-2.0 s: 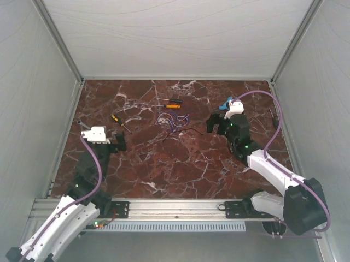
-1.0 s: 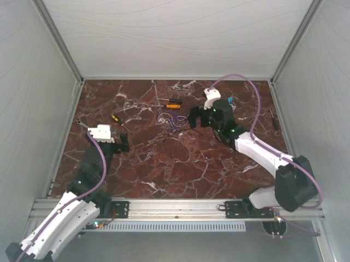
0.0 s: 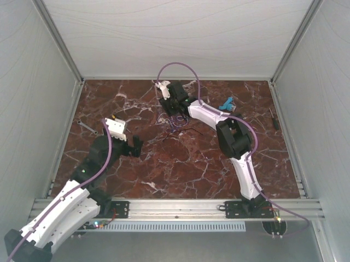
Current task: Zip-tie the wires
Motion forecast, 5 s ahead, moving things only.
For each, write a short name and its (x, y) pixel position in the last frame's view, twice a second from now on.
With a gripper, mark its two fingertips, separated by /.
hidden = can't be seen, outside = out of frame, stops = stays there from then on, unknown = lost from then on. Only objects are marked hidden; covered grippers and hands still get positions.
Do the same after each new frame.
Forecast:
blue wire: (174, 121) (174, 121) (171, 108) (183, 61) (198, 89) (193, 120) (193, 124) (195, 126) (186, 125) (170, 119) (160, 111)
white wire: (173, 120) (173, 120) (170, 116) (170, 112) stops
left gripper: (106, 129)/(138, 136) (106, 129)/(139, 136) (106, 129)/(139, 136) (106, 129)/(139, 136) (114, 128)/(145, 141) (156, 126)/(168, 135) (181, 126)/(186, 130) (185, 117)/(186, 119) (171, 113)/(172, 115) (159, 110)/(160, 111) (152, 100)/(153, 101)
right gripper: (169, 116)/(175, 114) (172, 112)/(173, 112) (171, 91)/(173, 90) (187, 68)/(188, 68) (203, 87)/(204, 88) (199, 118)/(200, 117) (199, 124)/(201, 123) (203, 127)/(204, 126) (198, 132)/(199, 131) (193, 136)/(194, 135) (189, 136)/(190, 135)

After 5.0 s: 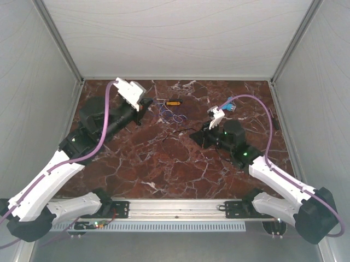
blue wire: (160, 111) (153, 98) (146, 79) (173, 100) (209, 131) (227, 162) (233, 166) (234, 152) (228, 146) stops
left gripper: (152, 99)/(153, 101) (149, 84)/(149, 86) (140, 64)/(141, 65) (166, 88)/(167, 90) (205, 122)/(206, 123) (238, 146)/(239, 148) (245, 151)/(245, 153) (234, 133)/(235, 135) (228, 129)/(229, 131) (220, 131)/(230, 129) (192, 112)/(215, 115)
right gripper: (189, 136)/(190, 135) (192, 139)/(193, 137) (198, 151)/(200, 149) (215, 147)/(217, 141) (240, 145)/(243, 128) (255, 145)/(259, 127) (256, 147)/(262, 128) (251, 147)/(257, 128) (245, 147)/(248, 128) (240, 146)/(242, 128) (229, 141)/(235, 130)

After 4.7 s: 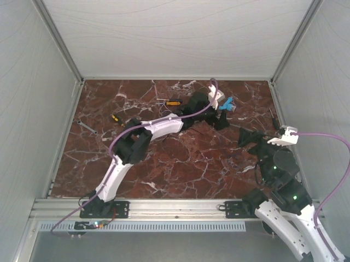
white wire: (170, 112) (170, 112) (170, 112) (170, 112) (170, 112) (170, 112) (169, 111) (168, 92) (170, 77) (172, 71) (175, 58)
purple wire: (174, 116) (174, 116) (174, 116) (174, 116) (174, 116) (174, 116) (174, 115) (171, 108) (171, 117) (173, 128) (173, 129)
left gripper: (211, 125)/(230, 125) (176, 102)/(203, 108) (136, 87)/(171, 95) (97, 99)/(133, 97) (92, 101)/(128, 96) (94, 101)/(129, 98) (97, 100)/(132, 99) (103, 100)/(137, 103) (113, 101)/(143, 108) (124, 103)/(150, 115) (132, 105)/(155, 119)
right gripper: (238, 146)/(241, 128) (222, 138)/(230, 133) (204, 128)/(217, 133) (181, 115)/(194, 116) (164, 107)/(177, 105) (164, 107)/(170, 106) (165, 104)/(167, 103) (165, 76)/(166, 76) (163, 55)/(164, 54) (165, 47)/(167, 45) (173, 30)/(176, 28)

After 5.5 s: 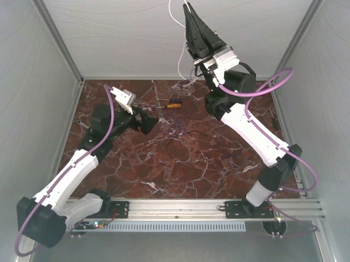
white wire: (182, 40) (176, 49) (185, 42) (194, 36) (208, 49) (214, 82) (205, 104) (205, 108) (205, 112) (198, 128) (185, 150)
left gripper: (137, 106)/(159, 119) (160, 102)/(175, 118) (156, 100)/(172, 113) (151, 99)/(169, 108) (153, 101)/(176, 113) (161, 103)/(178, 116) (168, 120)/(177, 129) (182, 122)/(188, 128) (196, 124)/(199, 127) (189, 125)/(189, 127) (175, 126)/(175, 128)
right gripper: (184, 5)/(188, 3) (176, 15)/(180, 13) (186, 14)/(191, 11) (196, 12)/(202, 10) (219, 20)/(224, 19) (218, 61)/(223, 60) (205, 87)/(209, 86) (207, 93)/(210, 92) (208, 99)/(213, 97) (205, 120)/(214, 112) (198, 142)/(212, 127)

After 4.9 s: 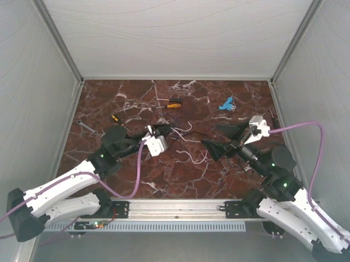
white wire: (191, 144) (181, 151) (179, 152) (184, 151) (181, 151) (188, 151) (210, 150) (233, 150) (253, 155) (264, 157) (260, 155)
left gripper: (175, 125)/(175, 127) (176, 127)/(175, 129) (178, 129)/(177, 130) (178, 128)/(177, 130) (177, 127)/(178, 132) (176, 126)/(180, 139) (177, 126)/(182, 146) (179, 127)/(184, 154) stops
right gripper: (201, 141)/(215, 126) (193, 142)/(204, 129) (187, 141)/(195, 130) (187, 139)/(193, 129) (186, 134)/(190, 129) (195, 131)/(196, 129) (221, 132)/(223, 131) (247, 134)/(249, 133) (273, 143)/(276, 142) (286, 144)/(288, 144) (274, 140)/(276, 140)

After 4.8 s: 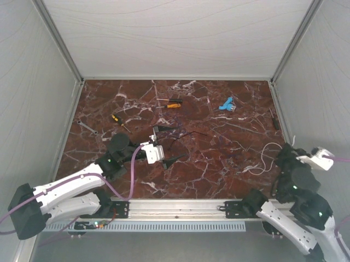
white wire: (267, 157) (252, 152) (240, 144) (231, 142) (230, 146) (231, 148) stops
left gripper: (179, 128)/(186, 154) (179, 128)/(185, 155) (178, 128)/(184, 155) (178, 129)/(184, 156) (178, 129)/(184, 157) (178, 129)/(184, 157) (176, 127)/(183, 154) (164, 117)/(179, 134) (152, 113)/(172, 119) (145, 116)/(161, 115) (149, 115)/(161, 109)
right gripper: (285, 144)/(288, 143) (262, 137)/(264, 136) (242, 127)/(244, 127) (228, 127)/(231, 127) (225, 135)/(227, 135) (225, 137)/(228, 137) (219, 132)/(227, 135) (203, 129)/(212, 132) (194, 130)/(205, 131) (202, 133)/(212, 135) (202, 134)/(213, 136)

